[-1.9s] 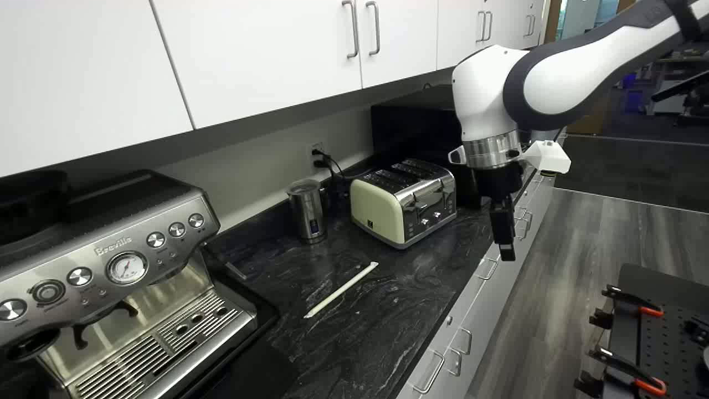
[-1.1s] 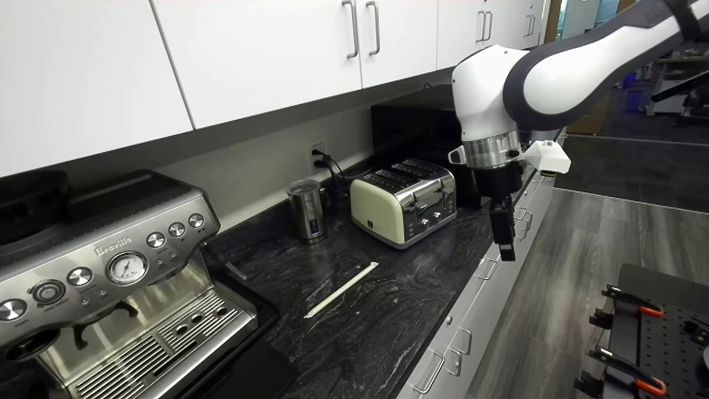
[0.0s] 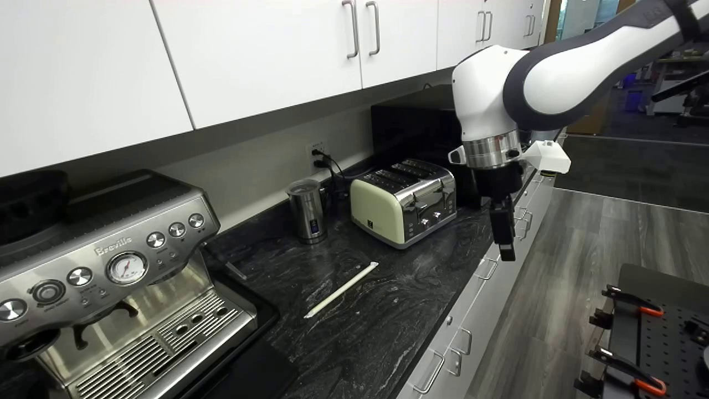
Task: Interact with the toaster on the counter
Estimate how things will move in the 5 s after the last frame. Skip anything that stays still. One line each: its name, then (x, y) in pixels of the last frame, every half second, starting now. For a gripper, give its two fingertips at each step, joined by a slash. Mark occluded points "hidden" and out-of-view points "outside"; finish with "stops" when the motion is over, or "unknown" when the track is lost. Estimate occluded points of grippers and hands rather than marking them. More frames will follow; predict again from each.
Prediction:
black toaster lever: (420, 207) (420, 207) (420, 207) (420, 207) (420, 207) (420, 207) (420, 207) (420, 212) (420, 218) stops
gripper: (508, 238)/(508, 259) (472, 216)/(460, 233) (437, 170)/(417, 181) (430, 177)/(416, 185) (427, 186)/(425, 187) (430, 202)/(429, 203) (425, 204)/(425, 204) (426, 211)/(426, 211) (426, 217)/(426, 217) (425, 221)/(425, 221) (425, 223)/(425, 223)

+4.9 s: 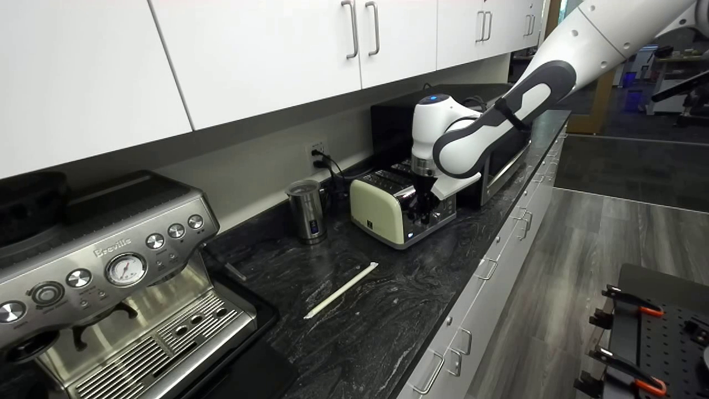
gripper: (426, 223)/(425, 223) (425, 220)/(425, 220) (440, 218)/(439, 218) (452, 222)/(451, 222) (452, 222)/(452, 222) (452, 221)/(452, 222) (439, 234)/(438, 234) (428, 242)/(428, 242) (428, 242)/(427, 242) (428, 241)/(427, 241) (423, 238)/(422, 239)

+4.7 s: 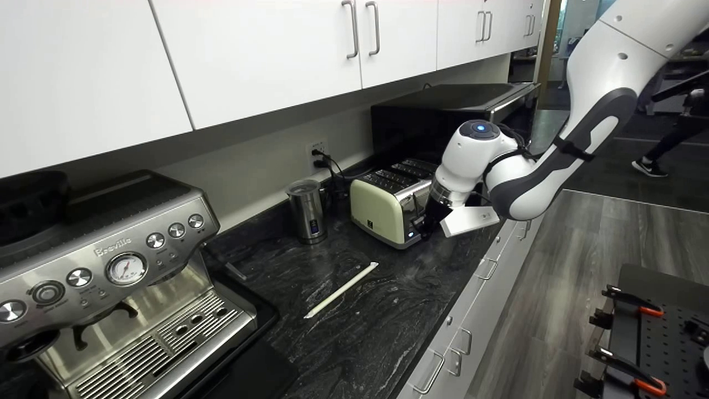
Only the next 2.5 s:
black toaster lever: (420, 222) (420, 222) (420, 222) (420, 221) (419, 214) (419, 207)
gripper: (425, 239)/(424, 239) (422, 238)/(422, 238) (415, 237)/(415, 237) (414, 239)/(414, 239) (415, 237)/(415, 237) (430, 226)/(430, 226)

